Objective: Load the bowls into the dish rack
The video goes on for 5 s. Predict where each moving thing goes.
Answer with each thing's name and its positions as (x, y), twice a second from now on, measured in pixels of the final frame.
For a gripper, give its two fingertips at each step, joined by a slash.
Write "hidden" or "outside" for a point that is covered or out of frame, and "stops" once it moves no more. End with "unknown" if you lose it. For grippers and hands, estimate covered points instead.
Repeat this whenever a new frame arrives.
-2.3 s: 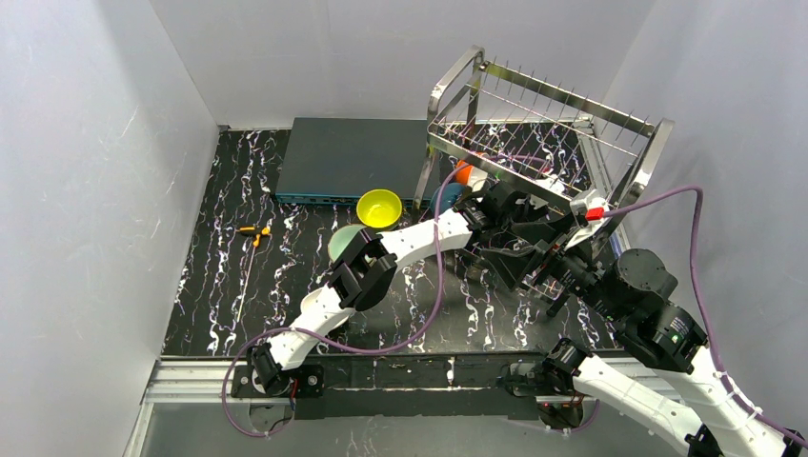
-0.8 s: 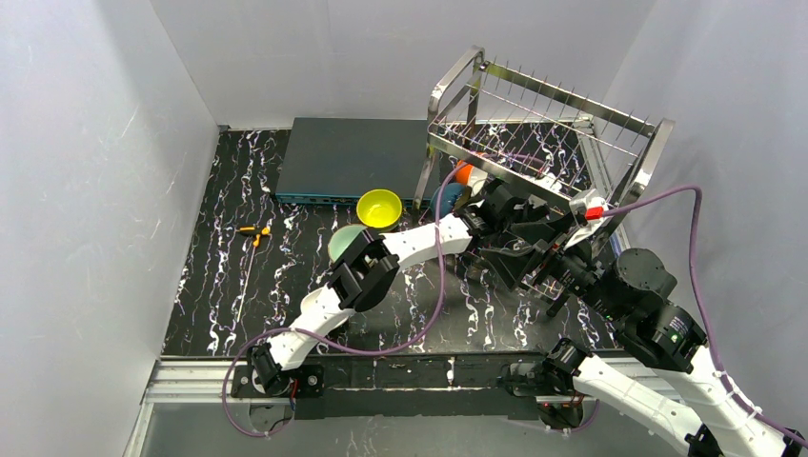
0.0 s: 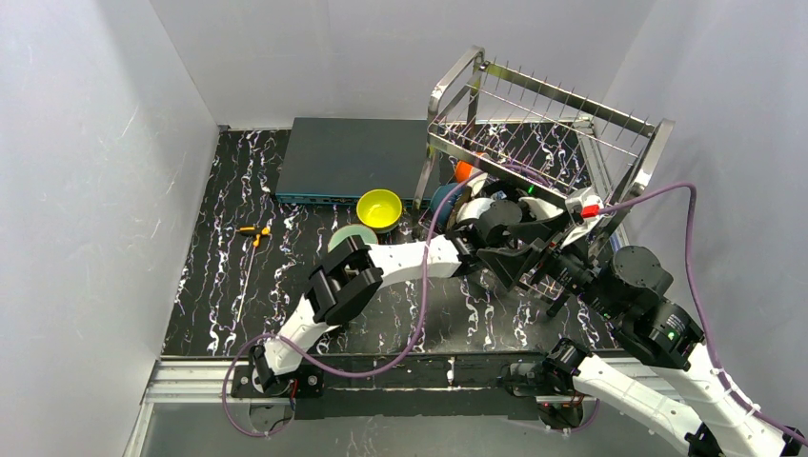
metal dish rack: (540, 177) (535, 187) (532, 194) stops
robot's left gripper: (509, 176)/(534, 206) (495, 208)/(518, 240) (490, 237)/(511, 272) (508, 252)/(524, 289) (498, 275)/(513, 317) (431, 248)/(462, 278) (350, 249)/(386, 252) (327, 276)/(354, 261) (335, 274)/(347, 265) (340, 269)/(345, 264) (339, 267)/(341, 265)
robot's right gripper: (478, 248)/(506, 226) (475, 247)/(503, 224) (468, 252)/(492, 226) (468, 250)/(492, 225) (469, 249)/(493, 224) (469, 247)/(492, 222) (465, 245)/(488, 222) stops

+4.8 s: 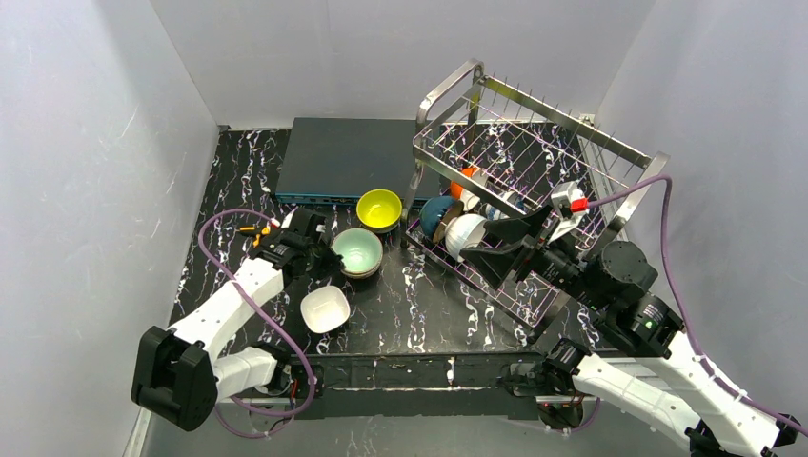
pale green bowl: (357, 252) (361, 255) (362, 257) (359, 256) (374, 250) (387, 248) (398, 247) (405, 246) (405, 244) (419, 244) (428, 259)
robot's left gripper: (339, 268)/(342, 265) (338, 268)/(344, 263) (343, 268)/(344, 267) (339, 268)/(341, 267) (352, 256)/(353, 255) (380, 253)/(381, 253) (385, 245)/(387, 245) (381, 242)/(383, 242) (384, 237)/(385, 237) (400, 242)/(401, 243) (396, 242)/(417, 250)
robot's right gripper: (461, 246)/(483, 222) (457, 248)/(479, 224) (457, 248)/(478, 224) (456, 248)/(477, 225) (448, 248)/(469, 226) (436, 240)/(458, 220) (432, 242)/(455, 222) (447, 251)/(472, 230) (429, 263)/(449, 238) (428, 256)/(442, 243) (443, 248)/(443, 248)

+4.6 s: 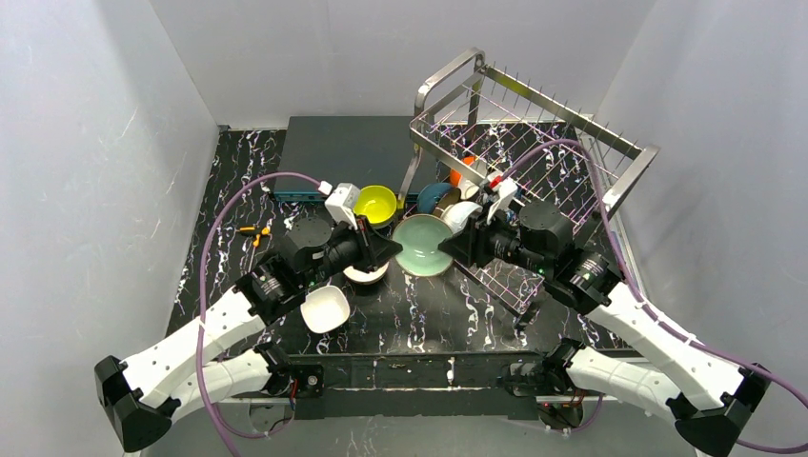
pale green bowl: (423, 245) (430, 264) (433, 276) (434, 276) (436, 276) (429, 280) (424, 280) (447, 270) (471, 260) (495, 249) (506, 237)
robot's left gripper: (400, 244)/(402, 244) (397, 246)/(420, 255) (413, 263)/(427, 276) (424, 272)/(432, 281) (423, 272)/(432, 280) (418, 276)/(428, 282) (411, 280)/(425, 284) (431, 276)/(447, 285) (465, 255)/(481, 277) (491, 248)/(507, 272) (507, 237)/(522, 262)
robot's right gripper: (438, 245)/(445, 241) (444, 250)/(444, 250) (443, 260)/(443, 260) (445, 259)/(445, 259) (446, 260)/(446, 260) (443, 260)/(451, 251) (440, 260)/(460, 234) (449, 259)/(469, 232) (458, 255)/(479, 228) (462, 253)/(484, 227) (463, 256)/(485, 230)

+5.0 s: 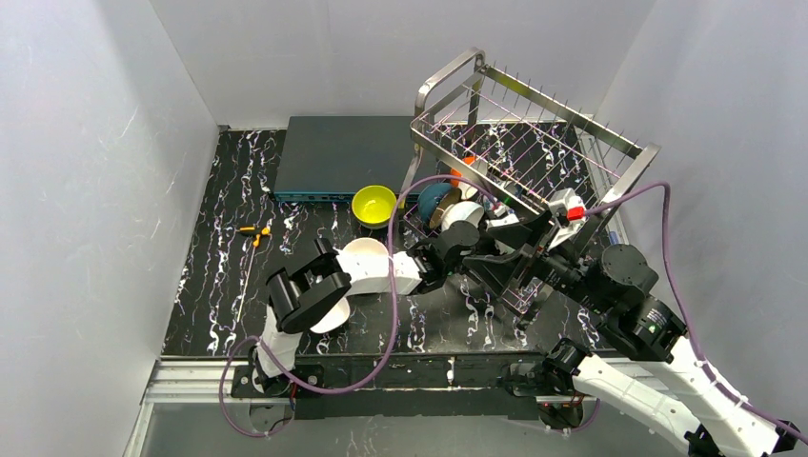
pale green bowl: (506, 236) (517, 214) (528, 206) (534, 209) (536, 212) hidden hidden hidden hidden hidden hidden
robot's left gripper: (508, 236)/(523, 260) (509, 217)/(524, 240) (515, 202)/(531, 225) (520, 201)/(535, 224) (523, 203)/(538, 226) (521, 207)/(535, 231) (522, 208)/(536, 232) (519, 206)/(536, 231) (515, 197)/(534, 225) (518, 200)/(536, 231) (500, 236)/(514, 271)

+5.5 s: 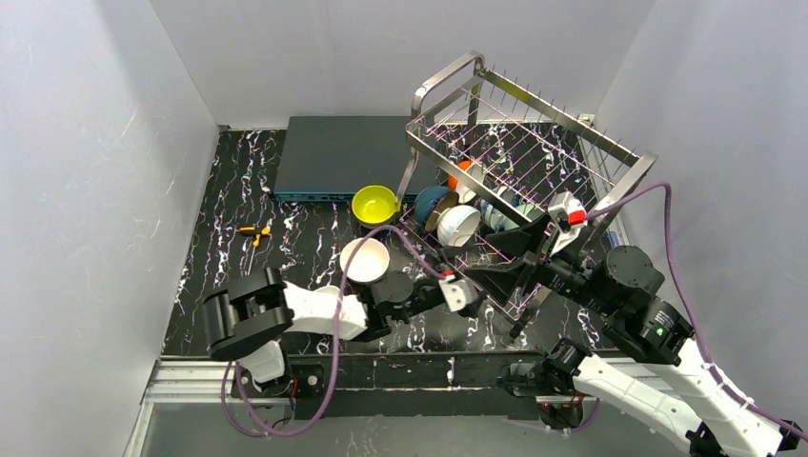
robot's left gripper: (477, 246)/(493, 285) (394, 236)/(426, 268) (355, 250)/(392, 267) (341, 269)/(379, 271) (333, 287)/(365, 272) (343, 288)/(366, 272) (316, 292)/(347, 274) (312, 278)/(345, 264) (332, 268)/(361, 259) (351, 271)/(359, 269) (355, 272)/(358, 271)
robot's right gripper: (464, 264)/(484, 235) (463, 264)/(483, 235) (460, 259)/(481, 232) (464, 248)/(489, 225) (463, 245)/(487, 224) (463, 244)/(487, 224) (462, 243)/(486, 223) stops

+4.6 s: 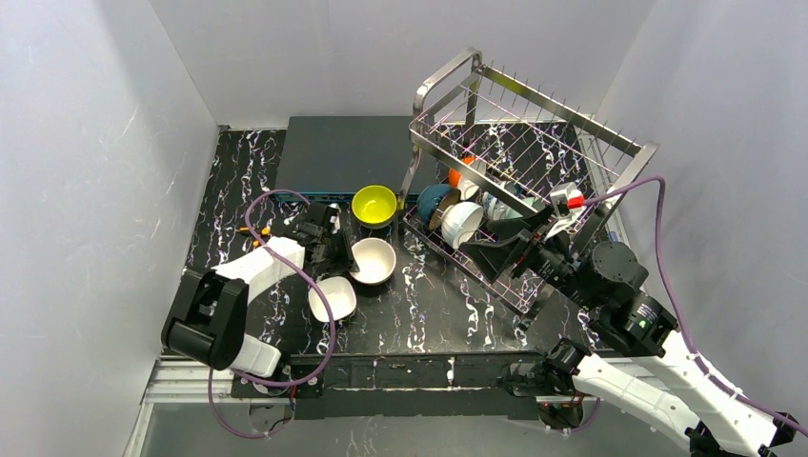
round white bowl: (371, 261) (371, 260) (392, 256) (409, 253) (427, 249) (440, 244) (448, 257) (449, 269) (444, 272) (429, 265) (429, 260)
robot's left gripper: (354, 270)/(358, 269) (357, 269)/(359, 268) (376, 258)/(379, 257) (407, 236)/(410, 236) (409, 238)/(412, 239) (423, 227)/(426, 228) (409, 227)/(432, 235) (411, 239)/(439, 250) (432, 257)/(435, 258) (403, 248)/(407, 250) (409, 244)/(413, 246)
robot's right gripper: (461, 240)/(486, 222) (459, 237)/(485, 220) (453, 234)/(479, 216) (437, 239)/(461, 218) (431, 248)/(454, 228) (433, 250)/(450, 235) (442, 258)/(456, 248) (445, 259)/(457, 250) (447, 254)/(458, 248) (434, 261)/(457, 244) (430, 260)/(451, 244)

